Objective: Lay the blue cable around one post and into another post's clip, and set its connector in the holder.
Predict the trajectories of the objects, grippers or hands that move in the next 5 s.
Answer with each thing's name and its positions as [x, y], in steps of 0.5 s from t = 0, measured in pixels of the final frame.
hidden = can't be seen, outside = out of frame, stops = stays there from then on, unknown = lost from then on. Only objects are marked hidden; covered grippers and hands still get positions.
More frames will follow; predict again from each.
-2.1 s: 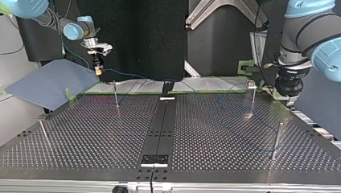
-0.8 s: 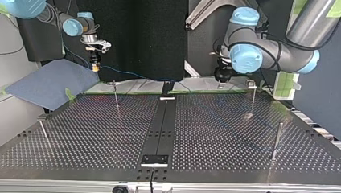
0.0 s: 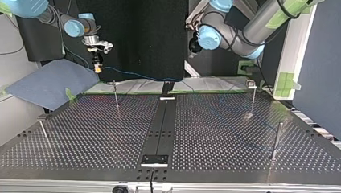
robot's left gripper: [192, 52] [180, 48] [164, 52] [158, 61] [153, 71] [151, 79] [157, 70] [160, 68] [157, 76] [157, 81] [159, 81]

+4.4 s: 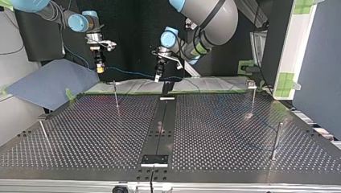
blue cable: [217, 110] [217, 110] [217, 110] [217, 110] [215, 110] [212, 109] [208, 107] [208, 107] [207, 107] stops
robot's left gripper: [156, 80] [159, 81] [158, 81] [157, 81] [155, 81] [144, 76] [141, 75] [140, 77] [140, 78] [142, 80] [145, 86]
robot's right gripper: [101, 69] [101, 69] [102, 69] [101, 69] [97, 71] [91, 75] [83, 78] [82, 80] [85, 79] stops

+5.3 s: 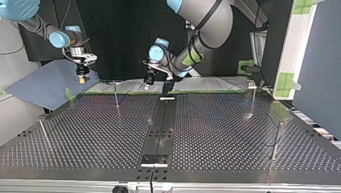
robot's left gripper: [146, 89] [147, 93] [149, 94] [150, 97] [150, 97] [148, 94] [139, 84] [125, 75] [121, 74] stops
robot's right gripper: [84, 80] [83, 82] [88, 81] [86, 86] [85, 88] [87, 88] [88, 88] [89, 87] stops

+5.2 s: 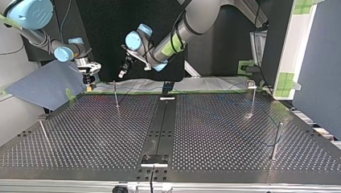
robot's left gripper: [122, 75] [125, 71] [128, 71] [128, 72] [128, 71] [134, 73] [136, 74] [137, 75] stops
robot's right gripper: [91, 87] [92, 87] [92, 88] [92, 87] [93, 86] [89, 84] [84, 83] [81, 80] [85, 77] stops

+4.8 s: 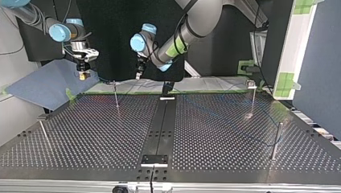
robot's left gripper: [139, 76] [139, 77] [141, 77] [141, 79] [141, 81] [141, 82] [145, 78] [145, 73] [141, 80] [144, 84] [142, 83]

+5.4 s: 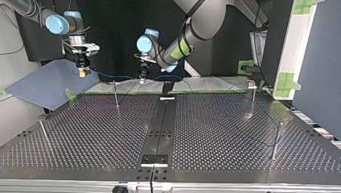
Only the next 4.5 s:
robot's left gripper: [142, 83] [141, 82] [142, 82] [140, 81] [137, 80] [133, 79] [134, 81] stops

